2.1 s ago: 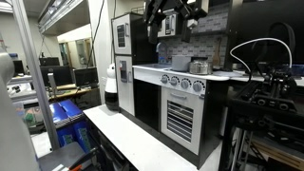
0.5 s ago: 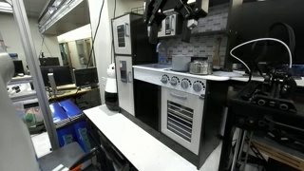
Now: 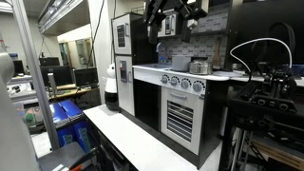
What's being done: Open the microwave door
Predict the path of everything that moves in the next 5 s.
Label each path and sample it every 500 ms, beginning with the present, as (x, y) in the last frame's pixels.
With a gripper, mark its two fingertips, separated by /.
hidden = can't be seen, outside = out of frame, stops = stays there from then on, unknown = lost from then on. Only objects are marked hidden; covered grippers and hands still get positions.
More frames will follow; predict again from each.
gripper: (187, 41)/(155, 43) (187, 41)/(155, 43) (186, 41)/(155, 43) (186, 41)/(155, 43) (186, 41)/(155, 43) (186, 41)/(155, 43) (186, 41)/(155, 43) (197, 33)/(164, 37) (221, 11)/(189, 19) (212, 12)/(187, 18) (204, 13)/(184, 17)

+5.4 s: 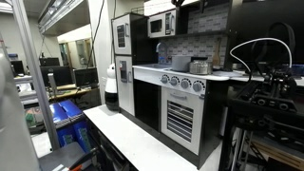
gripper: (201, 12)/(181, 16) (181, 5)/(165, 8) (169, 9)/(155, 11) (169, 8)/(155, 9) (170, 14)/(156, 13) (172, 20)/(158, 19) (173, 22)/(159, 22) (175, 22)/(162, 22) (176, 22)/(163, 22) (173, 21)/(160, 21) (171, 20)/(158, 21)

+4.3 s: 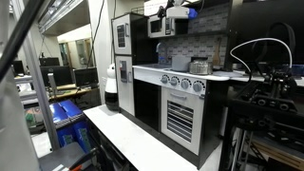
gripper: (175, 21)/(162, 22) (171, 20)/(158, 20) (168, 21)/(155, 21) (164, 20)/(150, 20) (163, 14)/(148, 15) (171, 16)/(155, 17) (176, 17)/(160, 18) (172, 19)/(158, 18) (173, 21)/(160, 20) (168, 21)/(156, 20) (163, 22)/(151, 21)

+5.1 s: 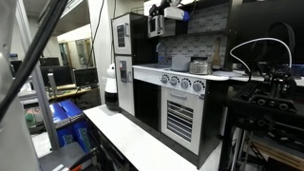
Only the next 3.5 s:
gray toy microwave door: (155, 24) (152, 23) (145, 23) (142, 23) stops
gripper: (162, 22)/(151, 21) (157, 22)/(146, 21) (146, 22)/(134, 20) (138, 23)/(126, 21) (140, 21)/(128, 19) (145, 15)/(131, 13) (149, 11)/(131, 8) (158, 0)/(137, 1)

